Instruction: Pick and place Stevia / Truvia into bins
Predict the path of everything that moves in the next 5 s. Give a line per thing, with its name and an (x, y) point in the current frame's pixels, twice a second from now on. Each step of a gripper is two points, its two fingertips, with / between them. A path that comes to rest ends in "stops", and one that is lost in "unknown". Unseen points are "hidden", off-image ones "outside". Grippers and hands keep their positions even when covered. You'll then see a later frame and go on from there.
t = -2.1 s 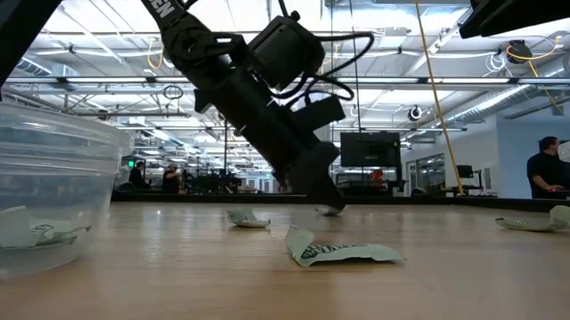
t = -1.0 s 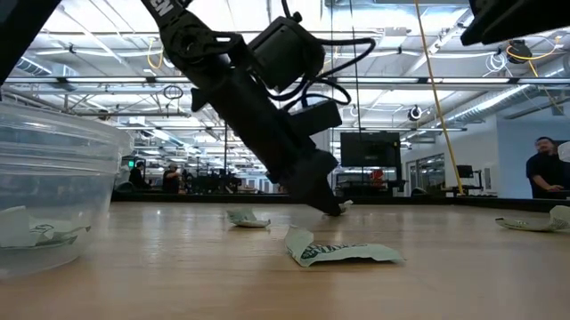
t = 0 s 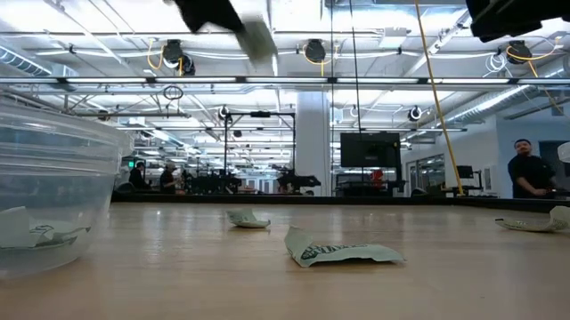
green sweetener packet: (256, 41) (96, 59) (20, 141) (22, 233) stops
green sweetener packet: (537, 221) (537, 221) (537, 221) (537, 221) (537, 221) (537, 221) (534, 221) (526, 221) (519, 220) stops
robot's left gripper: (240, 31)/(240, 31) outside (26, 82)/(19, 76) (97, 61)/(93, 55) (187, 67)/(184, 63) (209, 80)/(208, 76) stops
robot's right gripper: (487, 39)/(468, 47) (486, 34)/(467, 42) (466, 42)/(450, 47) (431, 62)/(421, 65) (514, 161)/(497, 167) outside/(528, 212) outside/(528, 216) outside/(522, 245) (533, 218)/(529, 218) (539, 198)/(532, 198) outside/(522, 236)

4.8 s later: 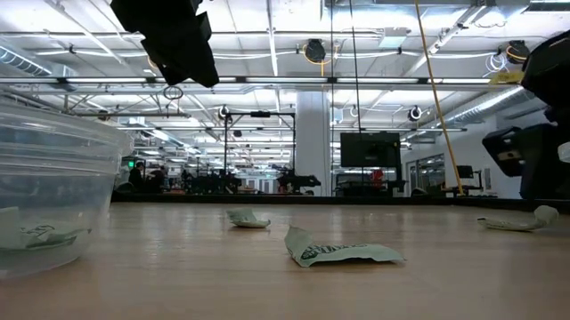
green sweetener packet: (520, 220) (513, 218) (499, 219) (498, 219) (498, 219) (500, 219) (487, 173) hidden hidden hidden hidden
robot's left gripper: (208, 78)/(207, 75) (208, 78)/(207, 75) (208, 79)/(207, 75) (208, 79)/(207, 75) (208, 79)/(207, 75) (209, 78)/(207, 75) (209, 79)/(206, 75) (209, 79)/(207, 75) (209, 78)/(207, 75) (209, 78)/(207, 75) (230, 101)/(229, 99)
robot's right gripper: (559, 216)/(521, 215) (561, 253)/(526, 247) (521, 230)/(520, 230) (516, 216)/(515, 216) (536, 224)/(495, 219) (509, 251)/(481, 244) (484, 207)/(482, 207) outside outside outside outside/(521, 25)

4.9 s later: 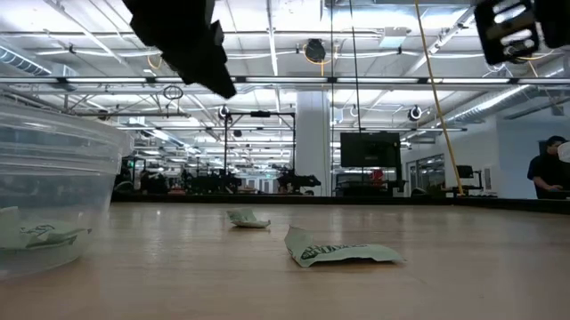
green sweetener packet: (22, 233) (22, 233) (22, 233) (22, 233) (22, 233) (22, 233) (22, 233) (22, 233) (38, 228) (53, 224) (53, 224)
green sweetener packet: (248, 219) (248, 219) (236, 216) (238, 216) (238, 216) (239, 215) (228, 149) (28, 82) (52, 144) (76, 206) (76, 206)
clear plastic bin: (53, 188) (53, 188) (53, 188) (53, 188) (53, 188) (53, 188) (53, 188) (53, 188) (63, 189) (73, 190) (73, 190)
robot's left gripper: (228, 88)/(226, 86) (233, 190)/(232, 190) (240, 205)/(239, 208) (245, 202)/(241, 207) (245, 206)/(242, 208) (235, 219)/(231, 222) (228, 155)/(227, 155) (28, 83)/(26, 81) (91, 140)/(75, 124) (124, 141)/(113, 125) (84, 101)/(65, 72)
robot's right gripper: outside/(567, 12) (503, 51)/(467, 59) (499, 66)/(464, 72) (500, 69)/(465, 75) (500, 68)/(465, 74) (501, 76)/(467, 81) (502, 76)/(467, 81) (503, 83)/(468, 87) (454, 84)/(424, 88) (408, 75)/(340, 82) (352, 153)/(286, 141)

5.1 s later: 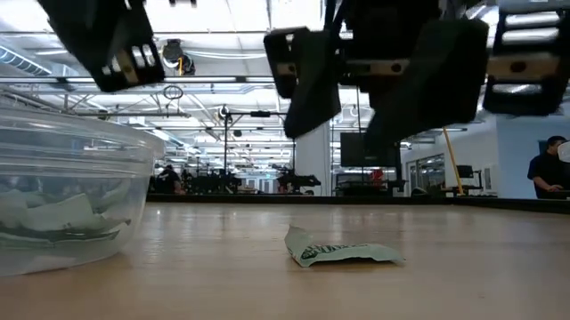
green sweetener packet: (340, 250) (337, 252) (336, 247) (333, 243) (326, 240) (319, 237) (324, 212) (348, 157) (367, 112) hidden hidden
robot's left gripper: (88, 67)/(66, 34) outside outside outside outside outside outside outside outside outside outside
robot's right gripper: (344, 169)/(279, 155) (273, 259)/(217, 230) (288, 290)/(238, 267) (293, 215)/(253, 204) (307, 253)/(256, 231) (298, 258)/(260, 241) (274, 248)/(273, 248) (273, 235)/(271, 234) (391, 106)/(390, 106) outside outside/(558, 84)

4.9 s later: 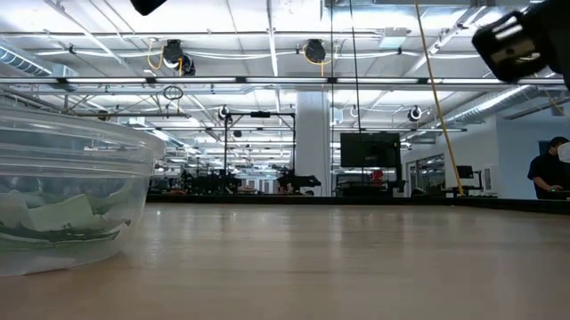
robot's left gripper: outside outside outside (133, 7)/outside (114, 6)/outside (126, 28)/(118, 17) (131, 54)/(124, 43) (132, 46)/(125, 36) (133, 59)/(125, 49) (132, 78)/(126, 69) (132, 78)/(126, 69)
robot's right gripper: outside/(565, 115) outside outside outside outside outside outside (503, 23)/(485, 36) (468, 72)/(458, 81) (459, 93)/(450, 98) (459, 90)/(450, 95)

